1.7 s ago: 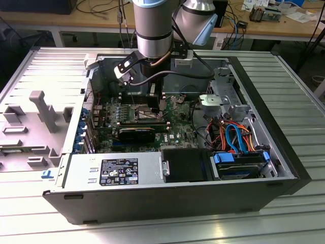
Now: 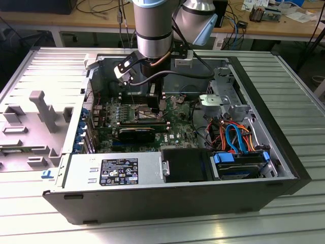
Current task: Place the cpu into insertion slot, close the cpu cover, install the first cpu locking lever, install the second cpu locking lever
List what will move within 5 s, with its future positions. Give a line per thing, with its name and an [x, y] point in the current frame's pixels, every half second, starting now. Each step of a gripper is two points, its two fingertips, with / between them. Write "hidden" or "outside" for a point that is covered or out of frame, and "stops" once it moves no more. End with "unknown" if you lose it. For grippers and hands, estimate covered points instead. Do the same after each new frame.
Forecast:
metal cpu socket cover: [161, 105] [161, 105] [161, 105] [161, 105] [161, 105] [160, 105] [159, 104] [158, 104] [158, 104] [156, 104] [154, 105]
gripper: [156, 112]/[158, 101] [156, 112]/[158, 101] [156, 112]/[157, 101] [156, 112]/[157, 101] [156, 112]/[157, 102] [155, 112]/[156, 102] [154, 112]/[154, 101] [153, 111]/[153, 101] [153, 110]/[153, 100] [152, 110]/[151, 100] [150, 112]/[150, 103]

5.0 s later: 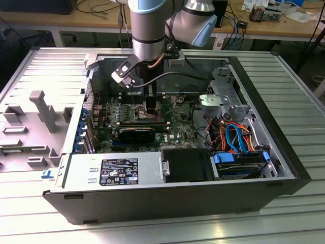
metal cpu socket cover: [154, 105] [152, 106] [150, 108] [148, 110] stops
gripper: [150, 112]/[150, 103] [149, 114]/[148, 104] [148, 116]/[148, 106] [147, 117]/[146, 107] stops

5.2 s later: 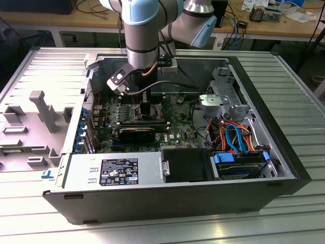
gripper: [146, 118]/[145, 106] [146, 117]/[145, 106] [146, 117]/[145, 105] [146, 116]/[145, 105] [146, 115]/[145, 104] [146, 115]/[145, 104] [146, 113]/[145, 107] [146, 111]/[146, 108] [148, 110]/[148, 110] stops

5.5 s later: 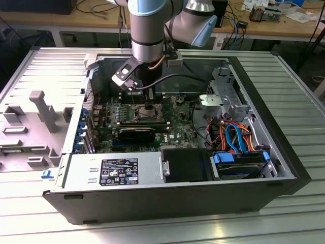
gripper: [149, 109]/[149, 109] [149, 108]/[149, 108] [149, 107]/[149, 107] [149, 106]/[149, 106] [149, 105]/[149, 105] [149, 102]/[149, 102] stops

